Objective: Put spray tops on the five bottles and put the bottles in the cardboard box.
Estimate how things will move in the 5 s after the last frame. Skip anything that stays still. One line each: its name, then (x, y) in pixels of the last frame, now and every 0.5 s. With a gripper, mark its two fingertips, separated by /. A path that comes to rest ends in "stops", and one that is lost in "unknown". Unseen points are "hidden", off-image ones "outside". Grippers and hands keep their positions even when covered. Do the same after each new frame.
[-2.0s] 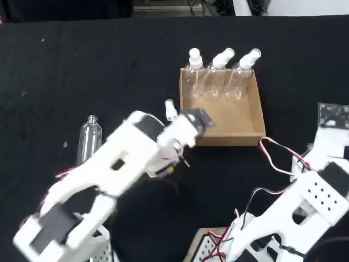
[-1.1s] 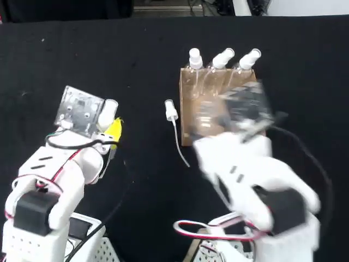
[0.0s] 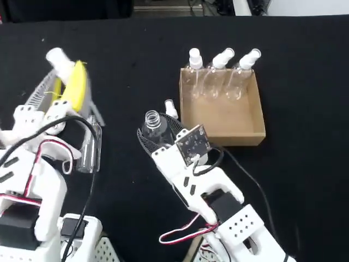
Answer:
white spray top with tube: (65, 69) (107, 67) (121, 60) (120, 68) (115, 74) (121, 66) (125, 69) (143, 89) (148, 101) (150, 111) (151, 116)
left gripper: (56, 68)/(81, 61) (97, 65)/(124, 62) (111, 58)/(136, 55) (110, 67)/(137, 64) (105, 74)/(133, 71) (111, 64)/(137, 61) (116, 66)/(141, 64) (134, 85)/(156, 85) (128, 89)/(151, 88) (115, 88)/(142, 86) (111, 90)/(140, 87)

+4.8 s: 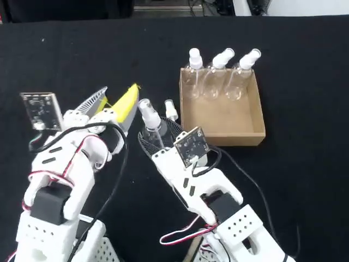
clear plastic bottle: (158, 134) (158, 134) (158, 135) (190, 118) (214, 103) (206, 96) (200, 97) (203, 100) (207, 102) (208, 104) (207, 107)
white spray top with tube: (151, 116) (151, 116) (151, 117) (191, 97) (221, 78) (210, 69) (204, 72) (208, 75) (212, 78) (214, 81) (212, 85)
left gripper: (107, 87)/(136, 84) (116, 93)/(146, 92) (81, 86)/(112, 80) (82, 104)/(101, 100) (82, 119)/(92, 116) (82, 120)/(91, 118) stops
right gripper: (139, 132)/(161, 116) (139, 132)/(161, 116) (139, 133)/(162, 118) (172, 106)/(200, 99) (197, 84)/(228, 84) (190, 83)/(218, 80) (185, 82)/(212, 80) (189, 83)/(215, 82) (193, 85)/(219, 85) (195, 88)/(221, 88) (194, 91)/(220, 91)

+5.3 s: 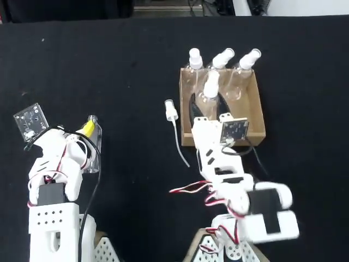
clear plastic bottle: (206, 108) (203, 110) (197, 110) (197, 111) (197, 113) (201, 113) (199, 115) (198, 117) (197, 118) (196, 118) (194, 118)
white spray top with tube: (211, 87) (208, 91) (201, 91) (201, 92) (201, 93) (209, 94) (205, 95) (202, 98) (200, 100) (198, 100) (196, 101)
right gripper: (194, 93)/(218, 92) (191, 95)/(215, 95) (184, 94)/(208, 93) (184, 96)/(208, 95) (183, 99)/(208, 96) (187, 99)/(216, 97) (186, 100)/(213, 96) (184, 103)/(209, 98) (183, 105)/(208, 99) (182, 105)/(206, 99) (180, 106)/(206, 99)

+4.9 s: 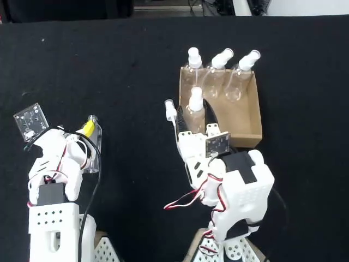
right gripper: (180, 106)/(204, 99) (180, 106)/(213, 99) (182, 109)/(214, 102) (180, 112)/(219, 106) (179, 116)/(224, 109) (180, 112)/(228, 106) (184, 102)/(236, 95) (190, 89)/(243, 82) (193, 87)/(234, 81) (188, 96)/(213, 91) (182, 104)/(192, 102)

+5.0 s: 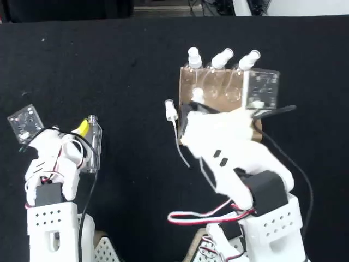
clear plastic bottle: (89, 145) (89, 145) (90, 143) (105, 146) (105, 146) (105, 148) (107, 156) (109, 160) (120, 162) (127, 164) (126, 163)
left gripper: (77, 122)/(87, 119) (75, 131)/(84, 128) (68, 141)/(80, 135) (72, 152)/(95, 141) (81, 140)/(104, 131) (86, 138)/(109, 130) (90, 134)/(115, 129) (75, 140)/(99, 139) (80, 159)/(104, 160) (93, 169)/(115, 170) (98, 170)/(113, 170)
right gripper: (182, 104)/(192, 102) (147, 142)/(168, 133) (145, 149)/(169, 138) (145, 148)/(169, 138) (146, 150)/(169, 139) (146, 150)/(169, 139) (146, 151)/(169, 140) (146, 151)/(169, 140) (146, 151)/(170, 139) (139, 152)/(165, 143) (129, 153)/(156, 148)

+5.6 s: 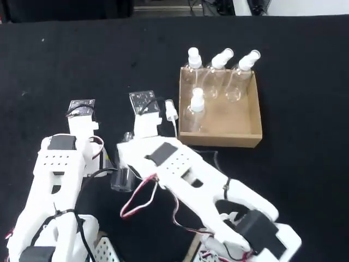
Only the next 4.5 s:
clear plastic bottle: (125, 163) (122, 165) (124, 169) (131, 168) (139, 163) (142, 163) (141, 167) (141, 173) (146, 181) (151, 187)
left gripper: (104, 171)/(112, 170) (98, 170)/(106, 168) (93, 170)/(101, 168) (89, 170)/(97, 168) stops
right gripper: (116, 156)/(145, 155) (113, 159)/(138, 160) (115, 161)/(137, 161) (119, 165)/(140, 158) (126, 162)/(148, 154) (130, 162)/(152, 156) (129, 169)/(149, 159) (129, 177)/(145, 161) (129, 179)/(146, 164) (132, 180)/(150, 165)

